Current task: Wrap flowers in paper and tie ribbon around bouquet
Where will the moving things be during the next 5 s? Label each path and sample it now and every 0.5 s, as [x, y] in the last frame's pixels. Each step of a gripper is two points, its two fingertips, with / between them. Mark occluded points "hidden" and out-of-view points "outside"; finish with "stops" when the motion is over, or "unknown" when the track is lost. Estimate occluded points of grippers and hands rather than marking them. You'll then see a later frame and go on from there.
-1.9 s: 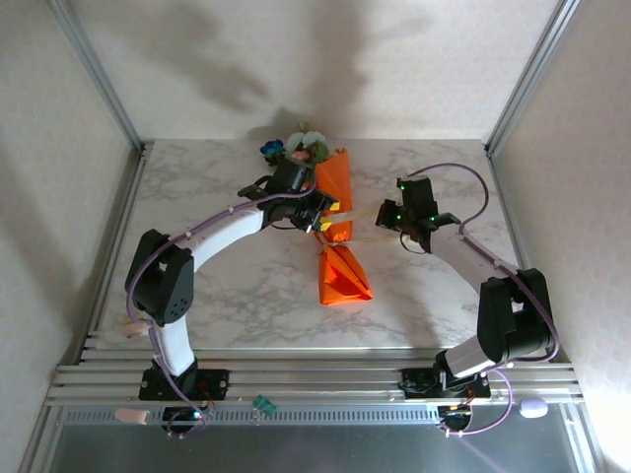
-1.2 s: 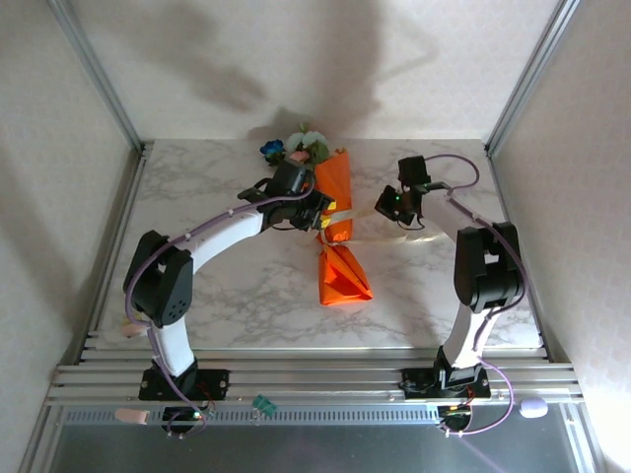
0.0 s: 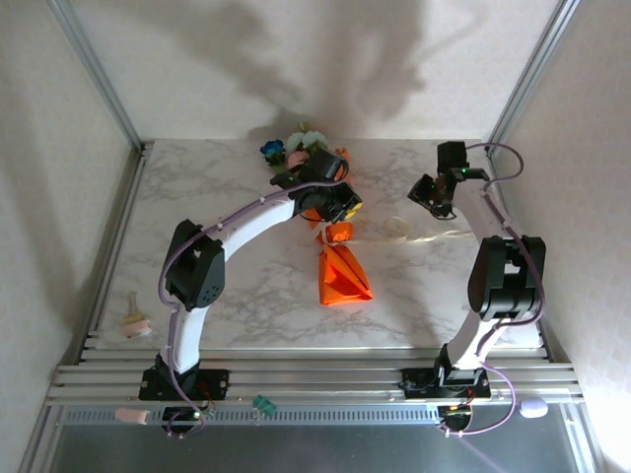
cream ribbon: [380, 232] [380, 232] [379, 232] [363, 230] [345, 229] [339, 230] stops
robot's left gripper: [356, 211]/[359, 207] [350, 206]/[354, 205] [350, 207]/[354, 205] [349, 206]/[355, 204] [338, 192]/[347, 185] [326, 208]/[335, 203] [328, 210]/[334, 196] [335, 205]/[342, 193] [335, 211]/[342, 199] stops
robot's right gripper: [413, 199]/[425, 207] [407, 223]/[417, 227] [402, 224]/[407, 226] [405, 215]/[405, 215] [374, 223]/[375, 223] [364, 226]/[364, 226] [353, 205]/[354, 205] [343, 203]/[343, 203] [342, 203]/[342, 203] [342, 203]/[342, 203] [341, 208]/[341, 208]

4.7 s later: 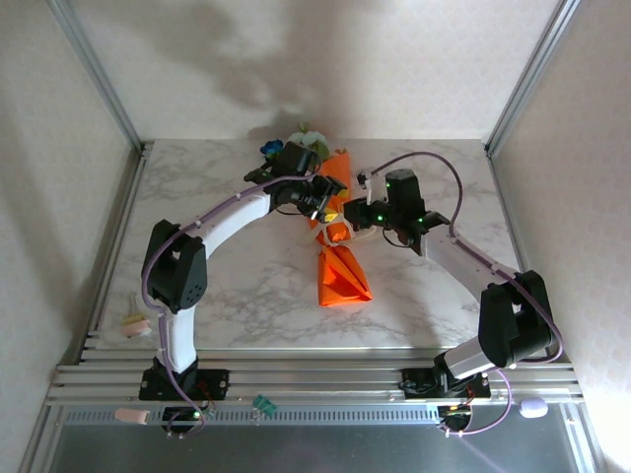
robot's left gripper: [337, 212]/[346, 197] [340, 209]/[345, 202] [339, 202]/[339, 202] [334, 196]/[334, 196] [334, 189]/[334, 189] [334, 183]/[334, 183] [336, 184]/[336, 184] [335, 182]/[335, 182] [324, 189]/[333, 182] [295, 187]/[304, 169] [325, 231]/[325, 215]
robot's right gripper: [342, 208]/[343, 208] [340, 206]/[340, 206] [340, 211]/[353, 207] [352, 225]/[367, 222] [351, 219]/[368, 209] [337, 232]/[355, 210] [332, 214]/[349, 195] [332, 208]/[338, 202] [337, 208]/[337, 208] [342, 213]/[343, 213] [348, 221]/[348, 221]

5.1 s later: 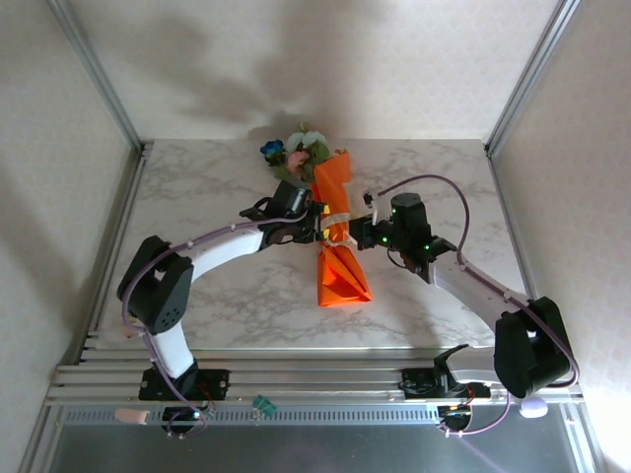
cream ribbon: [340, 223] [342, 224] [342, 224] [342, 225] [341, 225] [342, 225] [342, 229] [343, 236] [345, 241] stops
robot's left gripper: [327, 229]/[328, 214] [334, 226]/[335, 210] [335, 227]/[336, 214] [334, 225]/[334, 224] [327, 226]/[327, 226] [332, 217]/[332, 217] [332, 221]/[332, 221] [335, 229]/[335, 229] [339, 242]/[339, 242] [333, 247]/[333, 247] [338, 240]/[338, 240]
robot's right gripper: [348, 223]/[348, 223] [349, 227]/[350, 226] [349, 228]/[349, 228] [348, 229]/[349, 228] [348, 229]/[349, 229] [348, 231]/[348, 231] [340, 226]/[340, 226] [342, 238]/[343, 238] [348, 248]/[348, 248] stops

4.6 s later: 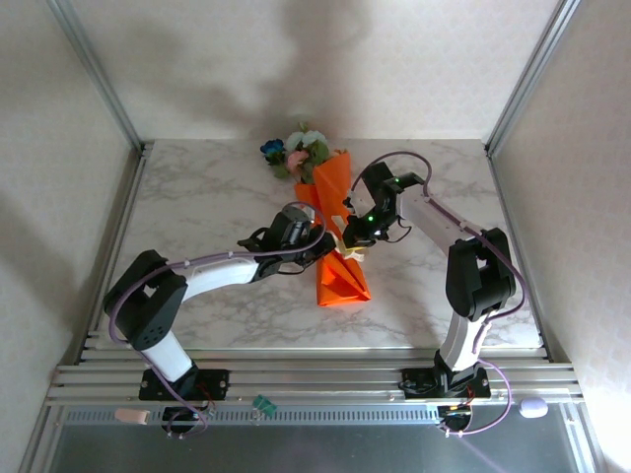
robot's left gripper: [335, 244]/[335, 244] [338, 240]/[338, 240] [337, 240]/[337, 240] [336, 241]/[336, 241] [335, 243]/[335, 243] [334, 248]/[334, 248] [339, 223]/[339, 223] [339, 225]/[339, 225] [338, 227]/[338, 227] [336, 240]/[336, 240] [336, 236]/[336, 236]
robot's right gripper: [346, 248]/[346, 248] [346, 250]/[347, 250] [341, 245]/[352, 243] [341, 245]/[356, 239] [340, 246]/[356, 237] [339, 250]/[357, 236] [338, 247]/[355, 240] [357, 234]/[378, 230] [369, 237]/[387, 239] [365, 243]/[381, 243] [374, 241]/[374, 241]

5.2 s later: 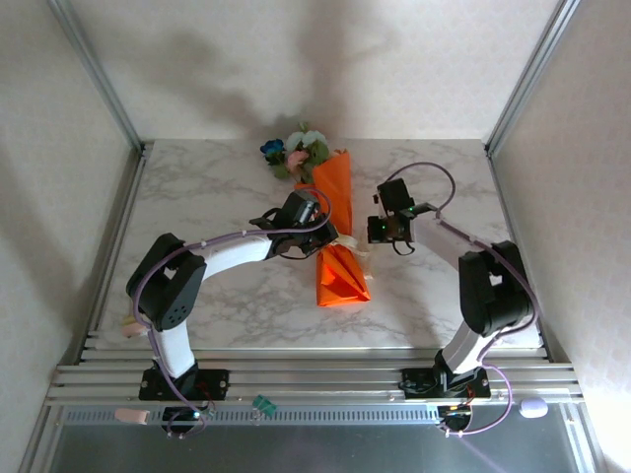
robot's left gripper: [336, 236]/[336, 236] [336, 236]/[336, 236] [335, 234]/[335, 234] [334, 234]/[334, 234] [334, 234]/[334, 234] [335, 228]/[335, 228] [335, 226]/[335, 226] [335, 225]/[335, 225] [337, 223]/[337, 223] [325, 225]/[334, 218] [328, 241]/[333, 234]
robot's right gripper: [376, 234]/[376, 234] [365, 232]/[365, 232] [345, 229]/[346, 229] [339, 235]/[340, 235] [338, 242]/[338, 242] [339, 239]/[343, 239] [335, 240]/[344, 241] [334, 241]/[341, 241] [338, 239]/[338, 239] stops

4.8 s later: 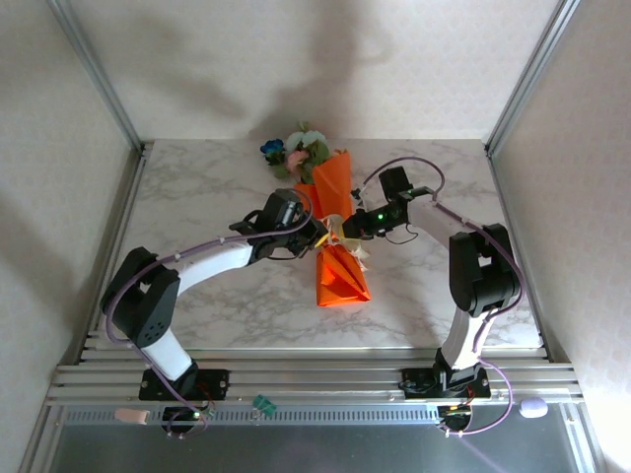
robot's left gripper: [326, 234]/[327, 234] [332, 240]/[333, 232] [334, 237]/[334, 229] [333, 238]/[334, 229] [336, 233]/[337, 224] [335, 231]/[335, 231] [330, 240]/[330, 240] [329, 242]/[329, 242] [325, 248]/[325, 248] stops
robot's right gripper: [341, 236]/[341, 236] [340, 236]/[340, 236] [341, 236]/[341, 236] [341, 236]/[341, 236] [341, 236]/[341, 236] [341, 236]/[341, 236] [338, 243]/[338, 243] [337, 243]/[337, 243] [337, 249]/[343, 247] [337, 248]/[348, 246] [345, 236]/[361, 235]

